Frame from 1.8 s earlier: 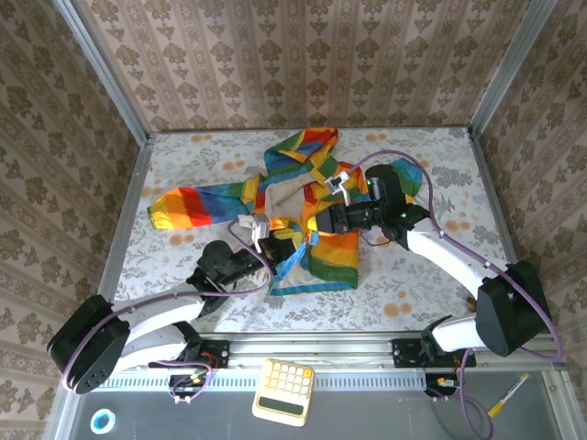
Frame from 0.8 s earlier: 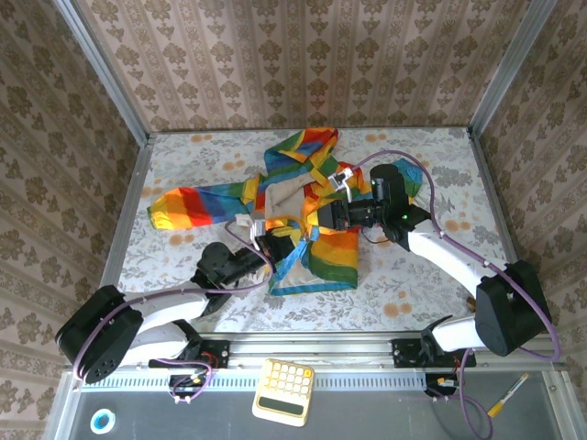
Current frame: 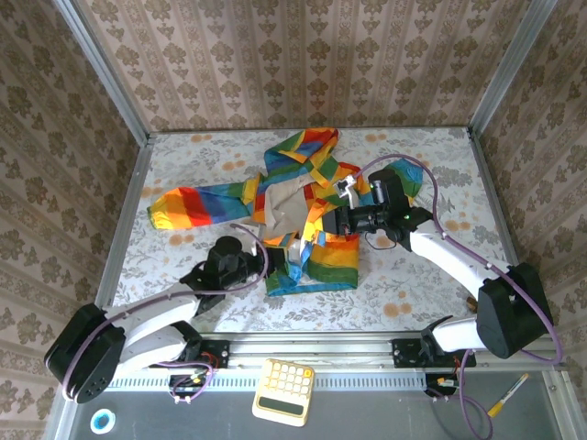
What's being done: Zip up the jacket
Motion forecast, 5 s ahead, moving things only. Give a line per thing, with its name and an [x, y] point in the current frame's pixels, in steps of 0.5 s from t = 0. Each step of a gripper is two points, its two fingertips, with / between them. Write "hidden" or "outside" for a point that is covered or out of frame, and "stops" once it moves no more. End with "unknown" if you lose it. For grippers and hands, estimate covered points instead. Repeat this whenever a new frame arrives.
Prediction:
robot's left gripper: [277, 247]/[285, 250] [295, 235]/[302, 240] [306, 235]/[311, 240] [311, 235]/[314, 239] [314, 237]/[314, 237] [316, 239]/[316, 239] [316, 240]/[316, 240] [306, 242]/[311, 247] [282, 245]/[292, 247] [278, 241]/[291, 241] [290, 240]/[301, 239]
robot's right gripper: [316, 225]/[316, 225] [317, 225]/[317, 225] [317, 225]/[317, 225] [316, 226]/[316, 226] [316, 226]/[316, 226] [316, 227]/[316, 227] [316, 227]/[316, 227] [315, 226]/[315, 226] [326, 232]/[326, 232] [328, 237]/[328, 237] [328, 239]/[328, 239]

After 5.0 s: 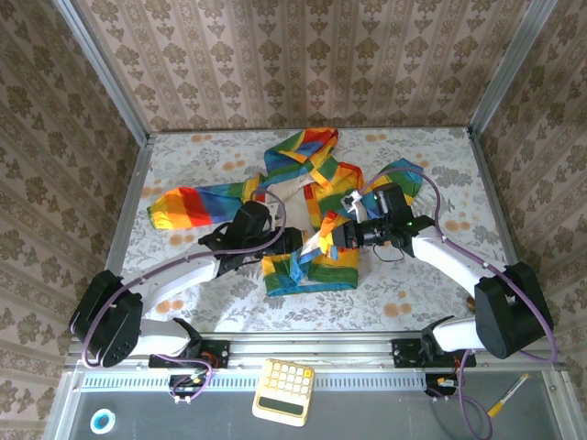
robot's left gripper: [290, 240]/[301, 239] [302, 238]/[302, 238] [302, 234]/[302, 234] [311, 239]/[311, 239] [306, 246]/[306, 246] [305, 245]/[305, 245] [307, 246]/[307, 246] [305, 245]/[305, 245] [297, 229]/[297, 229] [295, 224]/[295, 224] [301, 239]/[301, 239]
robot's right gripper: [328, 239]/[328, 239] [328, 239]/[328, 239] [322, 233]/[322, 233] [320, 229]/[320, 229] [325, 240]/[333, 243] [342, 241]/[355, 240] [345, 259]/[354, 258] [340, 254]/[340, 254] [331, 239]/[331, 239] stops

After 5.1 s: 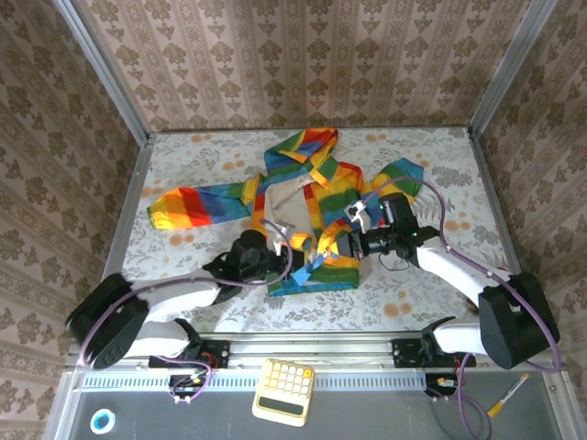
robot's left gripper: [306, 254]/[307, 254] [305, 264]/[315, 266] [301, 265]/[311, 267] [313, 270]/[324, 270] [319, 268]/[328, 268] [304, 253]/[304, 253] [293, 236]/[293, 236] [297, 245]/[297, 245] [304, 255]/[304, 255] stops
robot's right gripper: [332, 247]/[332, 247] [336, 260]/[336, 260] [336, 260]/[336, 260] [336, 259]/[336, 259] [336, 259]/[336, 259] [334, 253]/[334, 253] [321, 249]/[321, 249] [317, 252]/[317, 252] stops

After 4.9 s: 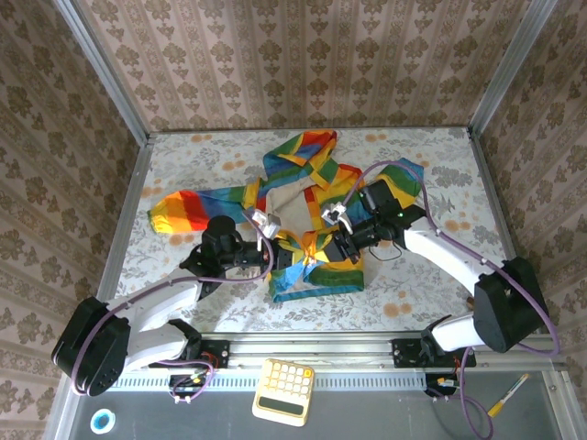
robot's left gripper: [302, 253]/[302, 253] [302, 255]/[302, 255] [303, 256]/[303, 256] [303, 259]/[303, 259] [304, 264]/[304, 264] [300, 264]/[302, 269] [271, 258]/[279, 265] [287, 267]/[296, 271] [294, 265]/[294, 265] [284, 261]/[284, 261] [283, 264]/[283, 264]
robot's right gripper: [316, 256]/[316, 256] [316, 255]/[316, 255] [315, 256]/[315, 256] [315, 257]/[315, 257] [313, 257]/[313, 257] [310, 261]/[310, 261] [307, 260]/[307, 260] [305, 262]/[305, 262] [304, 260]/[304, 260] [304, 257]/[306, 251] [316, 249]/[323, 238]

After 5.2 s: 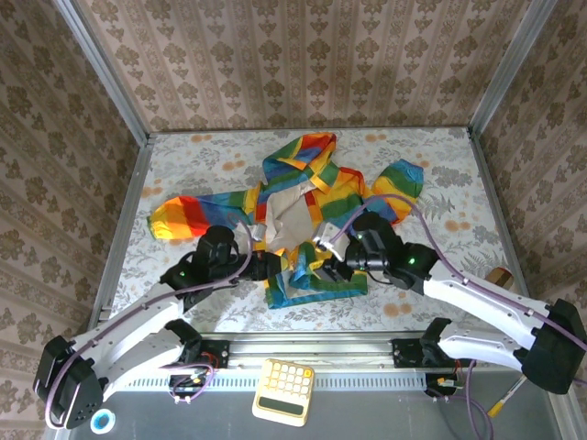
robot's left gripper: [286, 263]/[286, 263] [289, 263]/[289, 263] [290, 263]/[290, 263] [291, 263]/[291, 263] [290, 265]/[290, 265] [291, 266]/[291, 266] [290, 268]/[290, 268] [288, 266]/[288, 266] [283, 269]/[291, 271] [290, 275]/[299, 276] [291, 277]/[291, 277]
robot's right gripper: [312, 264]/[317, 250] [301, 277]/[303, 266] [298, 277]/[300, 264] [298, 271]/[300, 262] [300, 266]/[301, 263] [301, 264]/[301, 264] stops

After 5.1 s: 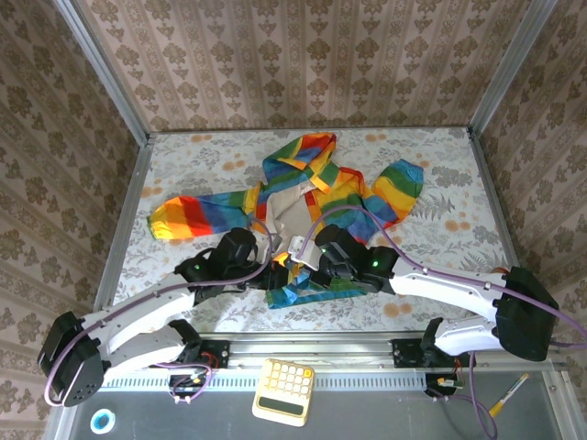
robot's left gripper: [290, 278]/[290, 278] [284, 286]/[284, 286] [282, 288]/[282, 288] [282, 287]/[282, 287] [281, 288]/[281, 288] [280, 290]/[280, 290] [280, 289]/[280, 289] [279, 291]/[279, 291] [279, 290]/[279, 290] [280, 288]/[280, 288] [279, 278]/[281, 279]
robot's right gripper: [302, 260]/[302, 260] [304, 247]/[304, 247] [300, 263]/[303, 253] [294, 283]/[295, 269] [291, 281]/[292, 274] [291, 282]/[292, 275] [290, 283]/[291, 274] [288, 279]/[288, 278] [288, 278]/[289, 275] [290, 272]/[290, 272] [293, 263]/[293, 263]

